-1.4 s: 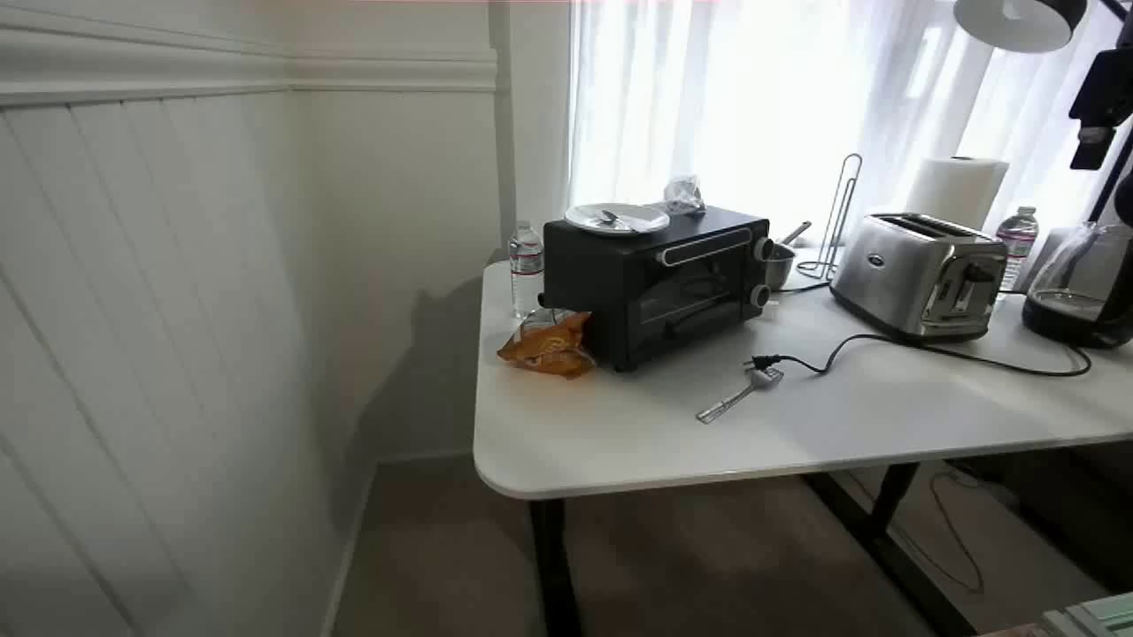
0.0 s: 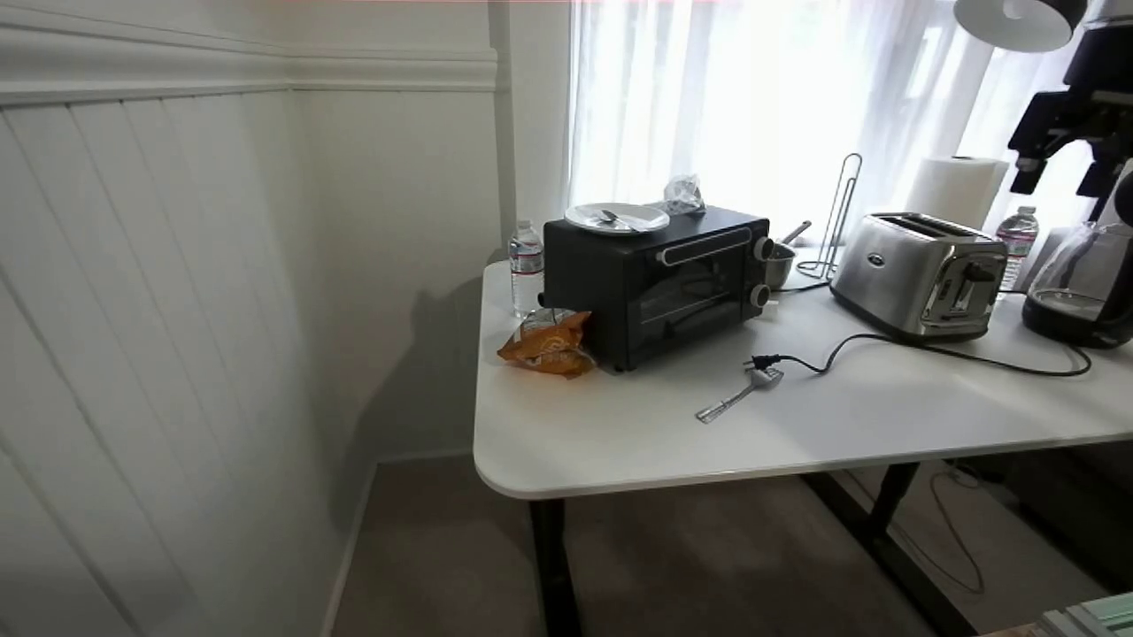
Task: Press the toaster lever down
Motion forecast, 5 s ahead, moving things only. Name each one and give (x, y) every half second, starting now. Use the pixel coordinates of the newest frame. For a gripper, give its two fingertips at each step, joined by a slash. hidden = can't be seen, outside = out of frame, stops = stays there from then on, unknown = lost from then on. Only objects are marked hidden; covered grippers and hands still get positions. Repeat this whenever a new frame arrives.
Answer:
black toaster lever: (979, 274) (979, 274) (979, 274) (979, 274) (979, 275) (977, 280) (971, 293) (967, 303) (965, 310) (970, 296) (977, 279)
gripper: (1084, 197)/(1026, 193) (1049, 240)/(991, 240) (1027, 261)/(989, 260) (1000, 261)/(993, 261) (995, 269)/(994, 269) (989, 280)/(989, 280) (982, 296)/(981, 296) (974, 312)/(974, 312) (975, 311)/(974, 311) (982, 303)/(981, 303) (1015, 271)/(1014, 271)

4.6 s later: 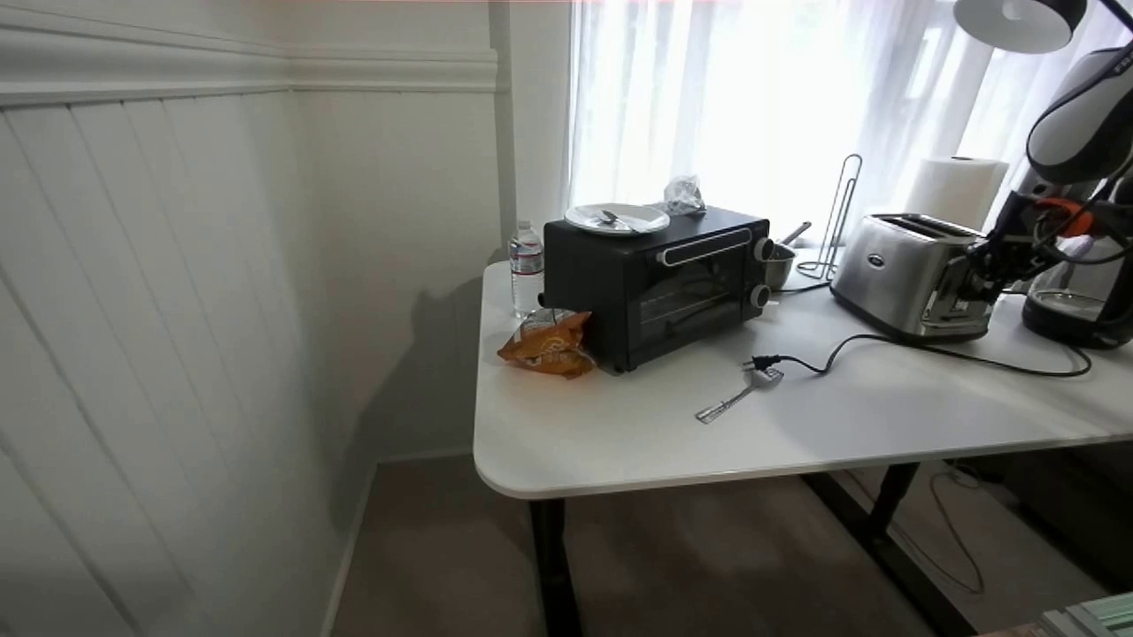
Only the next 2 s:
gripper: (988, 300)/(987, 300) (1022, 262)/(1022, 262) (1051, 210)/(1041, 210) (1063, 163)/(1013, 157) (1062, 130)/(993, 114)

